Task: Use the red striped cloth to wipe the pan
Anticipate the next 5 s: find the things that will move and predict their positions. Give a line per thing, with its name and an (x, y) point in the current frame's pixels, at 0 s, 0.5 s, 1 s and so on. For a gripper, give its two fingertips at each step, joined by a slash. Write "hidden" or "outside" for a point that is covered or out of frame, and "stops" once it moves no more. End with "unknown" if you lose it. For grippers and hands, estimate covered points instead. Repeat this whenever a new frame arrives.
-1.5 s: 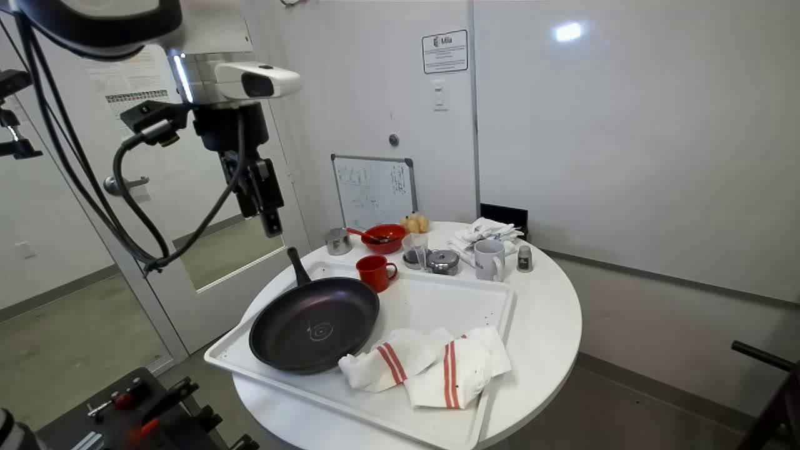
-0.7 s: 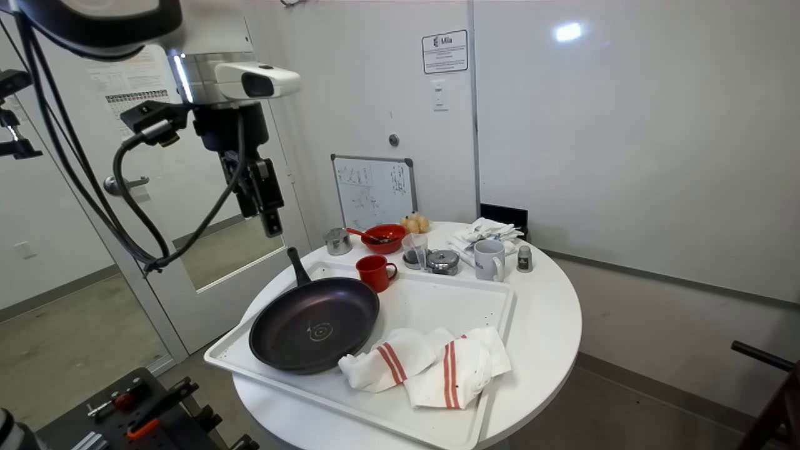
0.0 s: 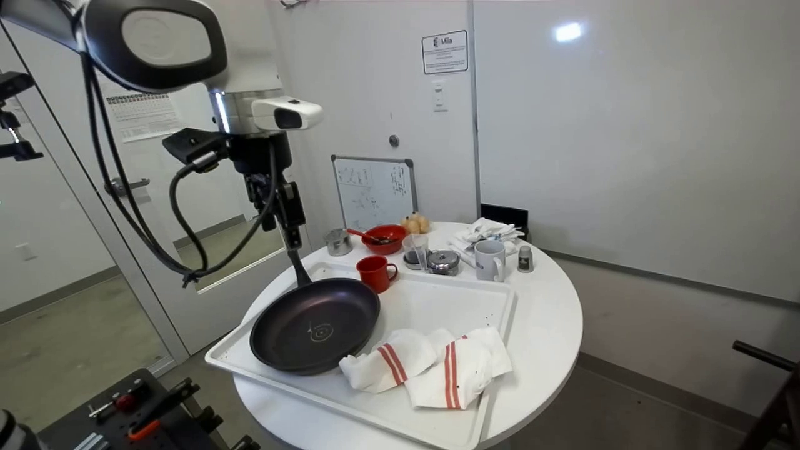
white cloth with red stripes: (390, 359) (390, 359) (390, 359) (390, 359) (390, 359) (390, 359) (390, 360) (390, 361) (390, 360) (391, 356) (385, 337)
gripper: (297, 248)/(274, 231) (336, 271)/(316, 250) (366, 299)/(349, 277) (383, 318)/(366, 297) (386, 327)/(370, 305) (386, 332)/(371, 310) (392, 356)/(377, 332) (401, 379)/(388, 352) (395, 376)/(389, 362) (393, 368)/(391, 363) (393, 343)/(391, 339)

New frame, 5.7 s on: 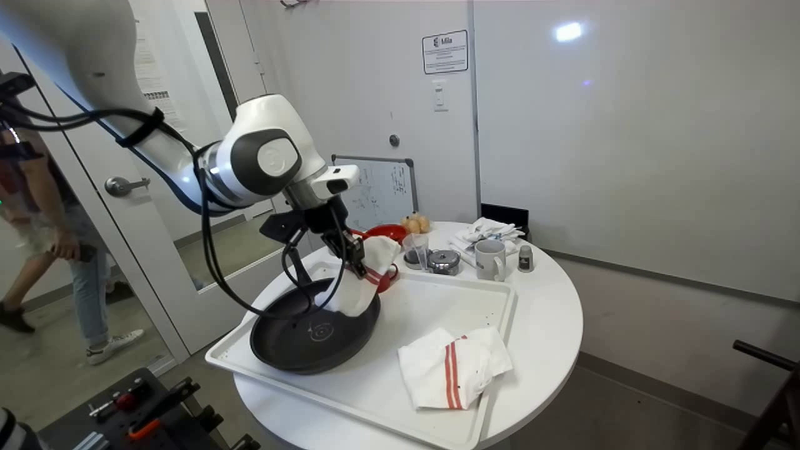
white cloth with red stripes: (360, 276) (334, 268) (339, 283) (347, 300) (354, 318) (355, 317) (355, 316) (342, 311) (330, 306) (323, 304) (337, 311)
gripper: (364, 276)/(361, 274) (338, 264)/(335, 263) (335, 278)/(331, 278) (350, 304)/(347, 304) (362, 322)/(359, 321) (364, 323)/(360, 322) (364, 322)/(361, 321) (358, 319)/(355, 318) (331, 307)/(328, 306) (325, 307)/(321, 306) (346, 315)/(342, 314)

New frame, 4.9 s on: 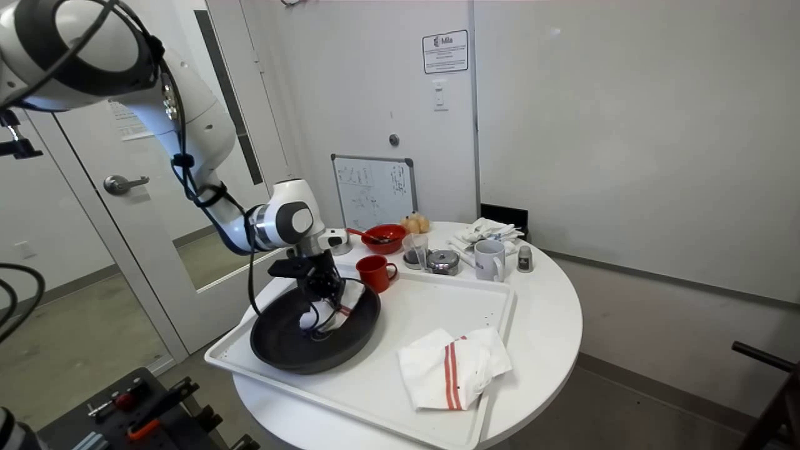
white cloth with red stripes: (332, 307) (350, 319) (331, 318) (304, 320) (295, 327) (301, 333) (309, 338) (308, 340) (301, 339) (303, 339) (316, 340)
gripper: (339, 312)/(335, 311) (360, 325)/(356, 324) (348, 326)/(344, 325) (309, 324)/(305, 324) (295, 330)/(291, 330) (319, 346)/(315, 346) (324, 353)/(320, 353) (297, 342)/(294, 343) (286, 340)/(283, 341) (321, 351)/(318, 351) (343, 359)/(340, 359)

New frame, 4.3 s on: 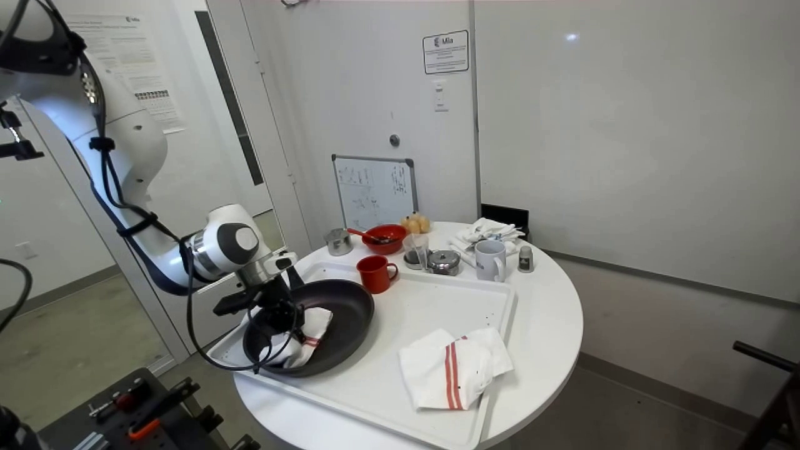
white cloth with red stripes: (298, 339) (310, 340) (323, 341) (328, 336) (321, 327) (322, 328) (329, 328) (352, 324) (380, 320) (367, 325) (348, 339)
gripper: (301, 343)/(297, 344) (337, 357)/(334, 357) (342, 358)/(339, 358) (334, 341)/(331, 341) (326, 330)/(323, 330) (328, 330)/(325, 329) (333, 328)/(331, 327) (359, 323)/(358, 321) (385, 320)/(384, 316) (367, 325)/(364, 321) (337, 345)/(334, 340)

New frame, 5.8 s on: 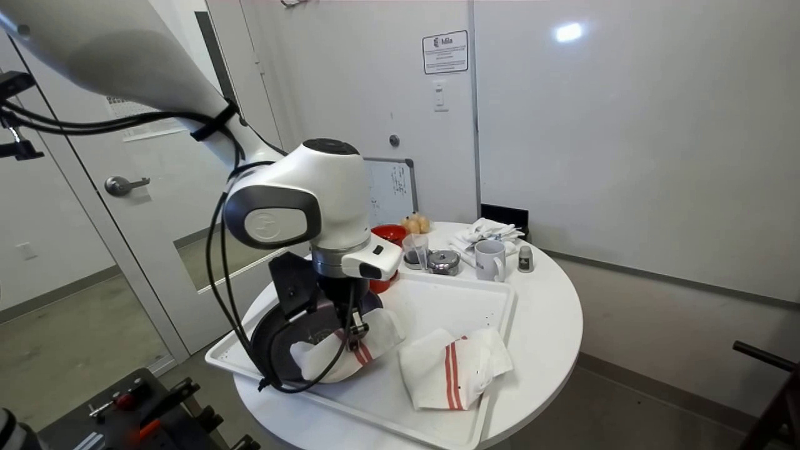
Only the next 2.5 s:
white cloth with red stripes: (349, 347) (369, 352) (379, 356) (389, 360) (391, 371) (391, 373)
gripper: (354, 350)/(351, 345) (374, 356)/(371, 351) (387, 358)/(384, 353) (393, 364)/(390, 359) (398, 377)/(389, 357) (398, 379)/(384, 346)

